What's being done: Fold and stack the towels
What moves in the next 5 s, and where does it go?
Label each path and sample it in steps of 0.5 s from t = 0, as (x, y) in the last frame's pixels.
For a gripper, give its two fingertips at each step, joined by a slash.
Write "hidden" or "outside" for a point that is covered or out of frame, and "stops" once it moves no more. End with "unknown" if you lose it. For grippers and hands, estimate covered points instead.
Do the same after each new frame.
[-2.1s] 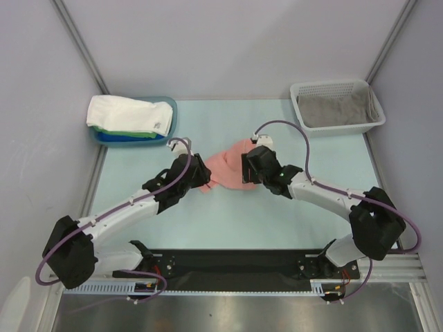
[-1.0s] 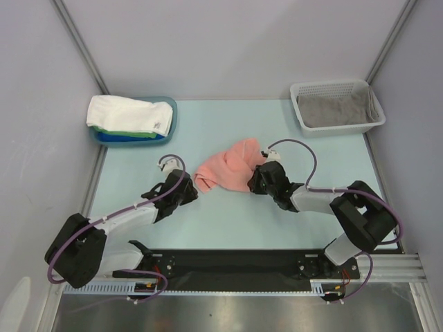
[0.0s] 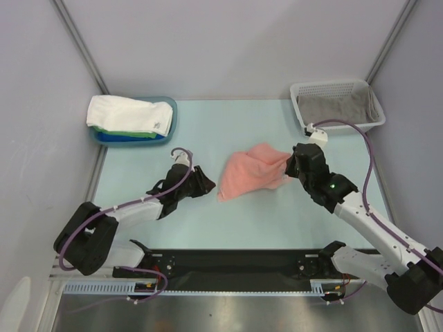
pink towel: (253, 171) (259, 172) (264, 172) (264, 173) (264, 173) (264, 173) (264, 173) (264, 173) (251, 160) (241, 134) (231, 115)
robot's left gripper: (209, 186)/(214, 184) (226, 198)/(232, 198) (231, 196)/(237, 195) (231, 199)/(239, 199) (234, 199)/(241, 199) (236, 196)/(240, 196) (236, 194)/(236, 194) (230, 158)/(230, 158) (205, 113)/(205, 113) (161, 69)/(161, 69) (139, 57)/(139, 57)
robot's right gripper: (289, 160)/(289, 160) (295, 160)/(295, 160) (295, 163)/(295, 163) (295, 163)/(295, 163) (295, 163)/(295, 163) (295, 163)/(295, 163) (295, 163)/(295, 163) (294, 144)/(294, 144) (295, 107)/(295, 107) (306, 69)/(306, 69) (324, 48)/(324, 48)

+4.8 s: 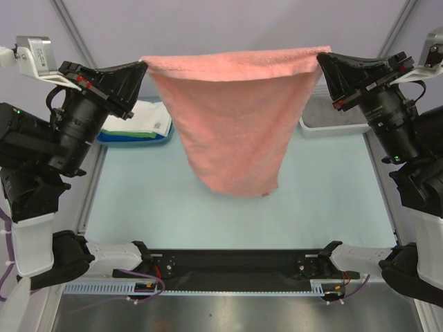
pink towel: (235, 115) (225, 114) (224, 135) (232, 132) (232, 147) (231, 156) (231, 159) (231, 160) (231, 163) stops
robot's left gripper: (146, 61)/(146, 61) (137, 38)/(137, 38) (180, 41)/(180, 41) (198, 64)/(198, 64) (201, 96)/(201, 96) (195, 109)/(195, 109) (192, 145)/(192, 145) (194, 161)/(194, 161) (192, 160)/(192, 160) (189, 156)/(189, 156) (188, 161)/(188, 161)
robot's right gripper: (321, 51)/(321, 51) (311, 38)/(311, 38) (263, 38)/(263, 38) (273, 62)/(273, 62) (271, 91)/(271, 91) (270, 122)/(270, 122) (266, 153)/(266, 153) (267, 170)/(267, 170) (271, 167)/(271, 167) (275, 164)/(275, 164) (271, 167)/(271, 167)

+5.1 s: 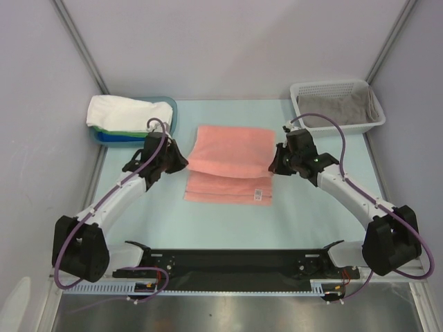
robot's left gripper: (187, 162)/(187, 162) (187, 161)/(187, 161) (188, 183)/(188, 183) (189, 185)/(189, 185) (187, 176)/(187, 176) (187, 192)/(187, 192) (187, 194)/(187, 194) (179, 172)/(191, 168) (189, 127)/(203, 124) (194, 134)/(205, 131) (196, 136)/(207, 134)
robot's right gripper: (270, 168)/(270, 168) (272, 168)/(272, 168) (269, 186)/(269, 186) (269, 187)/(269, 187) (269, 181)/(269, 181) (270, 199)/(270, 199) (269, 202)/(270, 202) (269, 169)/(279, 171) (272, 135)/(280, 138) (274, 136)/(281, 139) (274, 143)/(281, 145)

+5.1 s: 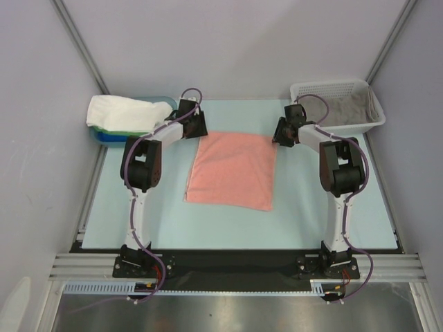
pink towel: (233, 170) (233, 170) (233, 165) (232, 159) (231, 153) (230, 158) (229, 164) (228, 171) stops
robot's left gripper: (197, 136)/(207, 134) (199, 135)/(206, 134) (202, 134)/(202, 134) (200, 121)/(200, 121) (196, 112)/(196, 112) (192, 120)/(192, 120) (187, 133)/(187, 133) (184, 149)/(184, 149) (182, 159)/(182, 159) (183, 166)/(183, 166) (182, 170)/(182, 170)
robot's right gripper: (274, 141)/(280, 144) (273, 138)/(280, 140) (275, 139)/(275, 139) (277, 132)/(277, 132) (279, 119)/(279, 119) (275, 133)/(275, 133) (275, 140)/(275, 140) (272, 157)/(272, 157) (273, 164)/(273, 164) (273, 173)/(273, 173) (272, 180)/(272, 180)

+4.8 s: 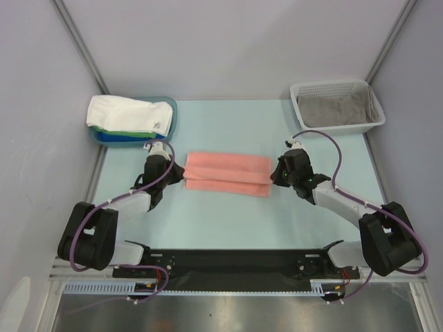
pink towel: (228, 174) (228, 174) (228, 174) (228, 174) (228, 174) (230, 173) (241, 164) (256, 144) (273, 124) (289, 112) (310, 105)
robot's left gripper: (182, 169)/(182, 169) (179, 175)/(183, 174) (183, 163)/(187, 161) (190, 178)/(193, 178) (190, 178)/(193, 177) (193, 177)/(195, 177) (196, 147)/(199, 146) (193, 154)/(196, 154) (198, 161)/(200, 161) (199, 162)/(201, 162) (200, 164)/(202, 164)
robot's right gripper: (273, 176)/(273, 176) (271, 182)/(278, 183) (271, 176)/(279, 177) (266, 178)/(279, 181) (260, 174)/(269, 176) (262, 173)/(262, 173) (274, 152)/(274, 152) (283, 119)/(283, 119) (296, 98)/(296, 98) (316, 92)/(316, 92) (341, 99)/(341, 99)

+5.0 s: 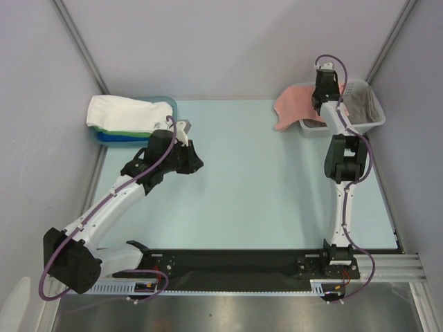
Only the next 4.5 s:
pink towel: (309, 105) (321, 104) (329, 105) (334, 107) stops
robot's left gripper: (200, 164)/(202, 164) (201, 165)/(203, 165) (203, 167)/(205, 167) (203, 168)/(205, 168) (201, 166)/(207, 166) (165, 129)/(172, 125) (145, 121)/(152, 114) (143, 120)/(148, 115) (148, 121)/(149, 120) (148, 119)/(148, 119)
robot's right gripper: (339, 98)/(339, 98) (350, 97)/(350, 97) (359, 98)/(359, 98) (364, 100)/(368, 100) (351, 93)/(372, 97) (290, 81)/(313, 85) (266, 130)/(285, 134) (264, 126)/(283, 130) stops

